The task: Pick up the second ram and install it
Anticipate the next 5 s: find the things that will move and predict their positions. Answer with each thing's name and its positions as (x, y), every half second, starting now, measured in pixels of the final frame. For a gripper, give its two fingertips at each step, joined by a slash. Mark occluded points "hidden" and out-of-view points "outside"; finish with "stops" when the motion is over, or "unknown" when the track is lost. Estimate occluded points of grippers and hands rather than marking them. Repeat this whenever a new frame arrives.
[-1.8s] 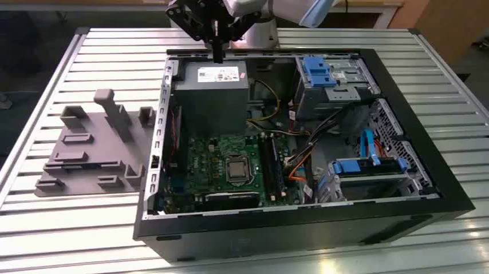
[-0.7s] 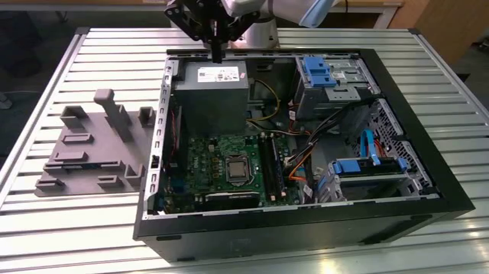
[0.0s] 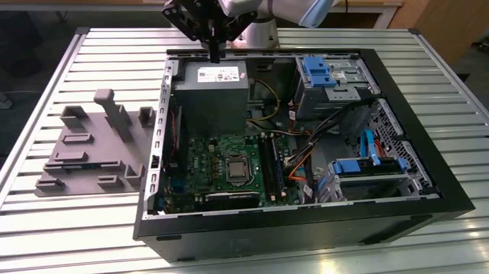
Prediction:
gripper: (217, 64)/(216, 64) (215, 64)/(214, 64) (213, 64)/(212, 64) (211, 64)/(210, 64) (208, 64)/(208, 64) (206, 64)/(205, 64) (203, 64)/(203, 64) (201, 64)/(201, 64) (198, 65)/(198, 65) (195, 65)/(195, 65) (192, 65)/(192, 65)

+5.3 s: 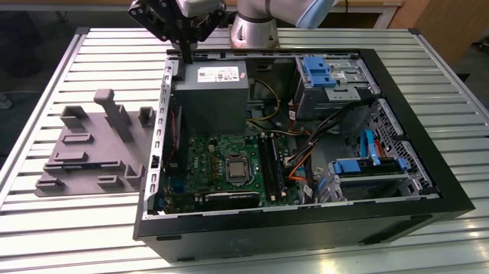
gripper: (190, 65)/(190, 65) (188, 65)/(188, 65) (186, 65)/(185, 65) (184, 65)/(183, 65) (181, 65)/(181, 65) (178, 65)/(178, 65) (176, 65)/(175, 65) (173, 65)/(173, 65) (171, 65)/(171, 65) (169, 65)/(168, 65) (166, 65)/(166, 65)

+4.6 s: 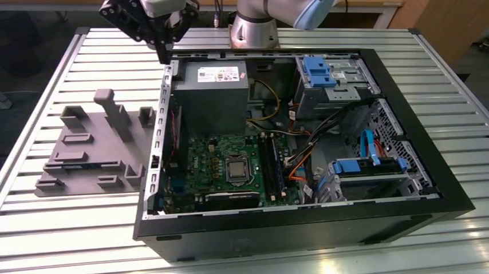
gripper: (168, 65)/(168, 65) (166, 65)/(166, 65) (164, 65)/(163, 65) (162, 65)/(161, 65) (160, 65)/(159, 65) (158, 65)/(157, 65) (155, 65)/(155, 65) (153, 65)/(153, 65) (151, 65)/(151, 65) (149, 65)/(149, 65) (147, 65)/(147, 65)

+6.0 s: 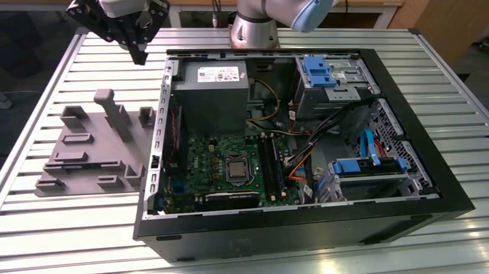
gripper: (143, 65)/(143, 65) (141, 65)/(141, 65) (139, 65)/(139, 65) (136, 65)/(136, 65) (134, 65)/(133, 65) (131, 66)/(131, 66) (129, 66)/(128, 66) (126, 66)/(126, 66) (124, 66)/(124, 66) (122, 66)/(121, 66) (120, 66)/(120, 66)

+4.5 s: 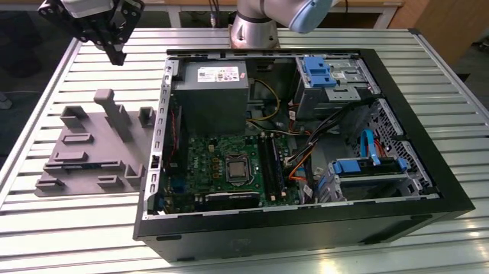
gripper: (122, 66)/(121, 66) (120, 66)/(120, 66) (118, 66)/(117, 66) (114, 66)/(114, 66) (110, 66)/(110, 66) (106, 66)/(105, 66) (101, 66)/(101, 66) (97, 66)/(96, 66) (93, 66)/(92, 66) (89, 66)/(88, 66) (84, 68)/(84, 68)

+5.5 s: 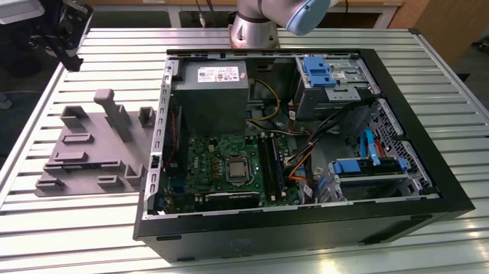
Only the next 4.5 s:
gripper: (79, 71)/(78, 71) (75, 72)/(74, 72) (73, 72)/(72, 72) (68, 73)/(68, 73) (60, 74)/(59, 74) (53, 74)/(52, 74) (49, 74)/(49, 74) (44, 74)/(44, 74) stops

